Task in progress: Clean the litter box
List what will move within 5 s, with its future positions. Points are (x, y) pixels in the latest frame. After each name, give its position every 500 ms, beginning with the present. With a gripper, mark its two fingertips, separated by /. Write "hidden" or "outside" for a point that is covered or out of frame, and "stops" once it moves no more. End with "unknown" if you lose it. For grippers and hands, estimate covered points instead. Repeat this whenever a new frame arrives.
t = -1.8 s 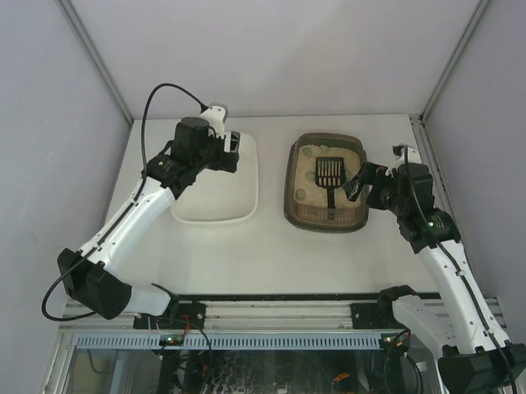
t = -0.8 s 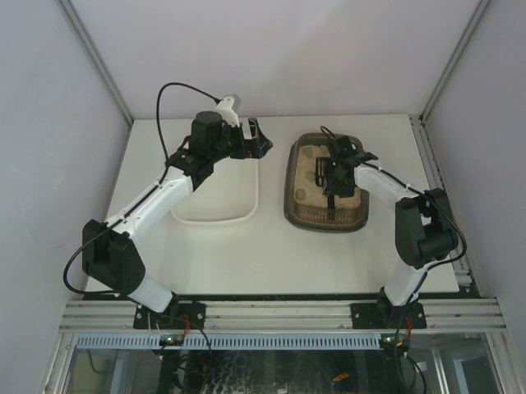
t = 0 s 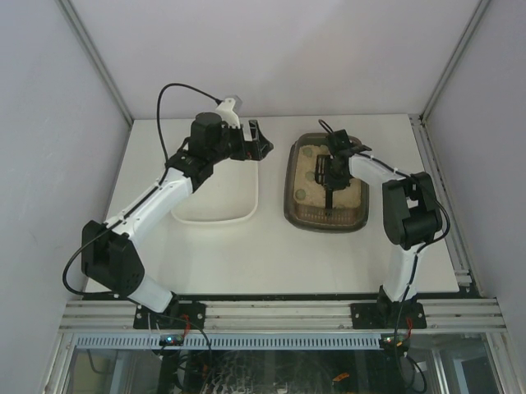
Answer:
black slotted scoop: (329, 176) (329, 165) (317, 171) (309, 173) (303, 171) (298, 167) (306, 162) (324, 174) (338, 183) (329, 179) (323, 176)
robot's left gripper: (248, 143)/(272, 145) (252, 138)/(276, 143) (284, 136)/(300, 143) (304, 154)/(316, 159) (309, 159)/(310, 159) (297, 148)/(298, 148) (302, 144)/(302, 144) (271, 148)/(292, 141) (269, 153)/(292, 142) (264, 158)/(286, 147) (259, 161)/(281, 151)
robot's right gripper: (329, 188)/(333, 189) (332, 178)/(333, 178) (321, 183)/(323, 183) (312, 184)/(314, 184) (308, 189)/(317, 189) (306, 200)/(317, 204) (301, 193)/(302, 194) (324, 199)/(326, 200) (331, 211)/(333, 212) (320, 203)/(322, 204) (312, 196)/(314, 197)

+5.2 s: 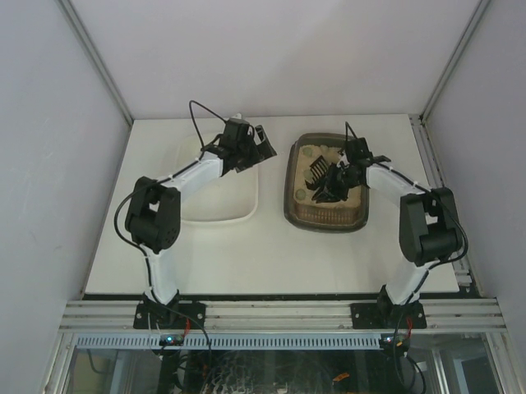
black slotted scoop: (321, 175) (328, 179) (335, 183) (336, 180) (331, 179) (265, 132) (243, 176) (348, 157) (346, 164) (337, 173) (332, 166)
greenish litter clump: (307, 174) (312, 170) (320, 173) (323, 173) (317, 171) (251, 130) hidden (202, 160) stops
robot's left gripper: (253, 164)/(274, 153) (242, 167)/(265, 158) (234, 166)/(257, 159) (233, 167)/(257, 161) (225, 161)/(250, 158) (158, 142)/(184, 134) (146, 165)/(172, 155) (215, 147)/(240, 148) (280, 155)/(301, 149) (290, 154)/(309, 145) (290, 153)/(309, 145)
robot's right gripper: (314, 199)/(316, 200) (319, 204)/(320, 205) (323, 210)/(323, 211) (322, 208)/(322, 209) (323, 205)/(323, 206) (265, 168)/(267, 169) (249, 202)/(251, 201) (339, 182)/(342, 183) (339, 198)/(341, 198) (332, 198)/(334, 199) (326, 193)/(328, 193)

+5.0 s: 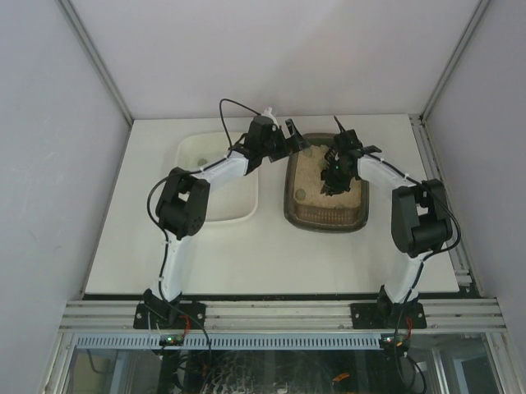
black slotted scoop: (331, 165) (332, 167) (337, 182) (339, 180) (338, 179) (335, 176) (309, 166) (247, 164) (232, 166) (325, 157) (331, 177)
greenish litter clump: (322, 163) (321, 163) (324, 174) (327, 172) (329, 170) (333, 172) (301, 168) hidden hidden (232, 181) (232, 181)
robot's left gripper: (290, 153)/(309, 145) (279, 161)/(299, 156) (253, 172)/(272, 168) (250, 178)/(269, 177) (248, 180)/(268, 179) (246, 180)/(266, 180) (194, 142)/(213, 134) (151, 154)/(171, 140) (142, 157)/(165, 144) (230, 124)/(253, 126) (292, 139)/(310, 140)
robot's right gripper: (324, 192)/(326, 193) (322, 193)/(324, 194) (324, 216)/(325, 218) (324, 206)/(325, 208) (325, 208)/(325, 209) (321, 205)/(321, 206) (300, 195)/(301, 196) (245, 192)/(247, 192) (250, 191)/(252, 190) (322, 189)/(325, 189) (325, 206)/(328, 207)

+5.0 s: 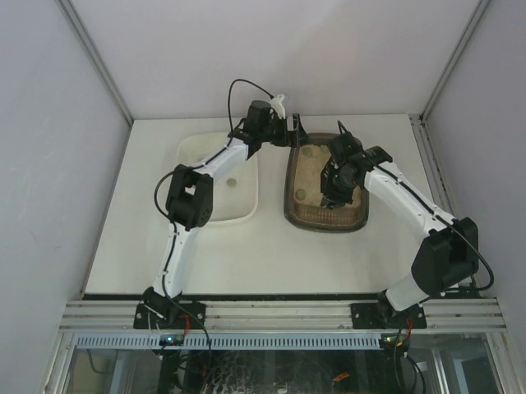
black slotted scoop: (330, 179) (323, 172) (321, 165) (320, 164) (320, 164) (322, 169) (325, 169) (323, 174) (328, 174) (327, 184) (321, 176)
greenish litter clump: (307, 152) (307, 152) (307, 151) (308, 149) (309, 150) (313, 156) (316, 155) (314, 162) (320, 165) (318, 176) (318, 168)
robot's left gripper: (292, 139)/(310, 140) (297, 133)/(313, 134) (300, 136)/(315, 135) (299, 140)/(314, 139) (297, 144)/(311, 143) (295, 146)/(310, 145) (293, 146)/(307, 145) (282, 149)/(298, 149) (255, 148)/(275, 151) (243, 157)/(263, 160) (239, 160)/(259, 163)
robot's right gripper: (324, 206)/(327, 207) (314, 198)/(316, 199) (305, 191)/(307, 192) (301, 188)/(302, 190) (294, 184)/(295, 185) (300, 194)/(301, 195) (301, 192)/(301, 193) (302, 203)/(302, 205) (308, 203)/(308, 204) (304, 214)/(304, 216) (310, 212)/(310, 214)

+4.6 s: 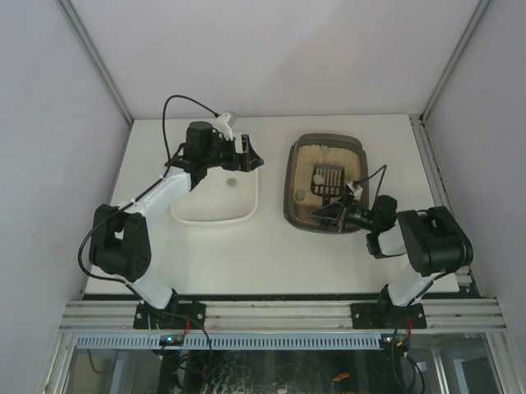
black slotted scoop: (327, 186) (319, 173) (293, 159) (243, 165) (241, 183) (309, 173) (336, 168) (332, 162) (332, 158) (333, 159) (329, 157)
greenish litter clump: (318, 179) (319, 163) (293, 157) (251, 162) hidden (244, 213) stops
robot's left gripper: (242, 158)/(262, 161) (239, 161)/(259, 164) (204, 146)/(224, 141) (166, 164)/(190, 154) (158, 162)/(183, 152) (231, 119)/(254, 120) (283, 133)/(302, 135) (297, 136)/(313, 134) (304, 133)/(316, 130) stops
robot's right gripper: (310, 212)/(310, 214) (309, 212)/(309, 213) (293, 202)/(294, 203) (234, 201)/(237, 200) (253, 205)/(255, 204) (319, 191)/(322, 192) (319, 198)/(321, 199) (308, 181)/(310, 183) (309, 179)/(310, 181) (310, 178)/(311, 180) (303, 175)/(304, 177)

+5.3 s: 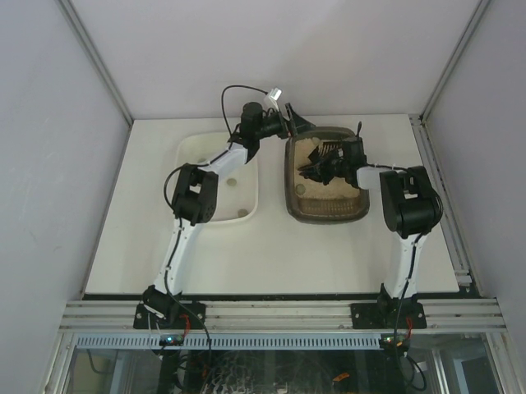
black slotted scoop: (326, 154) (322, 152) (322, 146) (317, 145) (312, 152) (316, 152) (322, 164) (329, 163) (321, 164) (305, 158) (269, 143)
greenish litter clump: (316, 141) (312, 137) (310, 135) (307, 134) (303, 140) (306, 139) (314, 160) (325, 160) (331, 159) (309, 155) (265, 149)
robot's left gripper: (304, 130)/(314, 127) (298, 130)/(307, 126) (295, 124)/(306, 121) (294, 123)/(307, 121) (294, 124)/(306, 122) (289, 127)/(302, 124) (279, 134)/(296, 133) (251, 146)/(271, 145) (228, 156)/(249, 157) (219, 155)/(240, 155) (182, 145)/(204, 138)
robot's right gripper: (299, 171)/(300, 173) (297, 168)/(298, 170) (299, 165)/(300, 167) (297, 166)/(297, 167) (295, 173)/(296, 174) (299, 176)/(299, 178) (305, 197)/(306, 198) (312, 190)/(312, 191) (308, 189)/(308, 191) (305, 190)/(305, 191) (251, 183)/(252, 184)

